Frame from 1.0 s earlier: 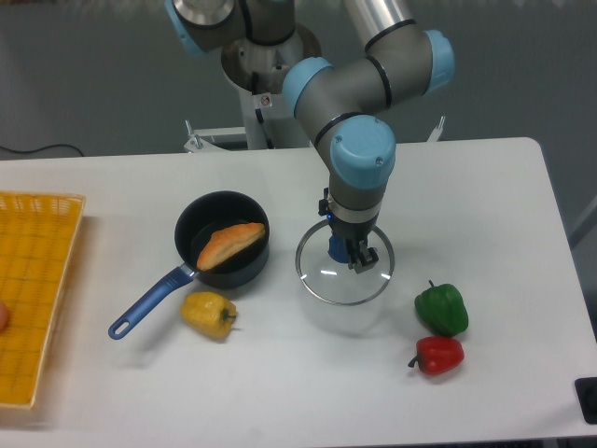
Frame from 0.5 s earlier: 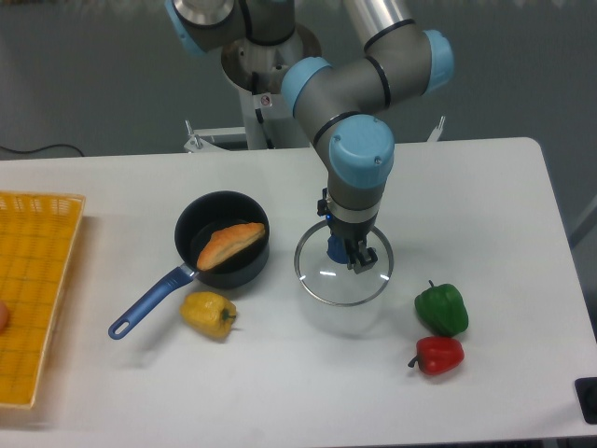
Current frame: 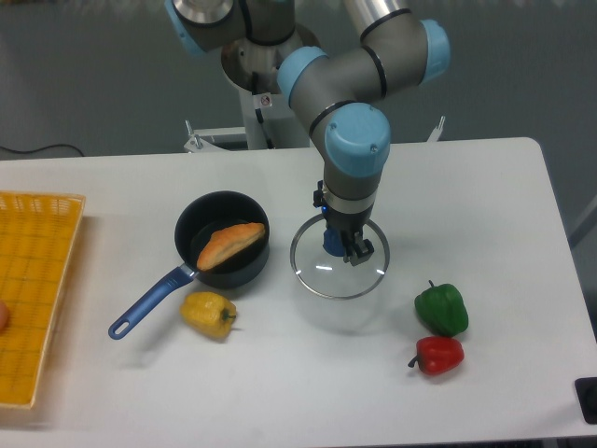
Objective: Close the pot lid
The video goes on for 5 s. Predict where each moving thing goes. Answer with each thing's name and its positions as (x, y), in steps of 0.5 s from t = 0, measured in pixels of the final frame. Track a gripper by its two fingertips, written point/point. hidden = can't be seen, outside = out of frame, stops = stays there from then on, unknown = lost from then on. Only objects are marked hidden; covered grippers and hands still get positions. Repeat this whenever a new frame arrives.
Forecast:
glass pot lid with blue knob: (340, 256) (310, 250) (281, 244) (253, 238) (230, 231) (224, 228) (223, 227) stops
gripper: (346, 252)/(337, 234) (324, 245)/(314, 228) (287, 246)/(277, 228) (253, 234)/(244, 216) (230, 230)/(222, 212) (225, 226)/(218, 209) (223, 223)/(215, 206) (221, 224)/(213, 207) (221, 226)/(213, 208) stops

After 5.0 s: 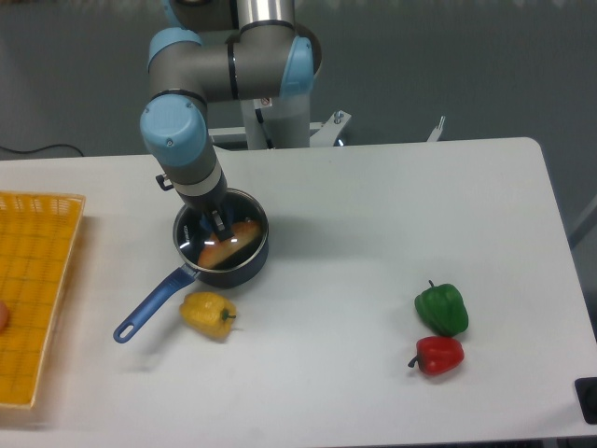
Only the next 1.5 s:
gripper: (224, 229)/(215, 210) (228, 239)/(213, 204) (233, 239)/(216, 198) (274, 244)/(249, 204)

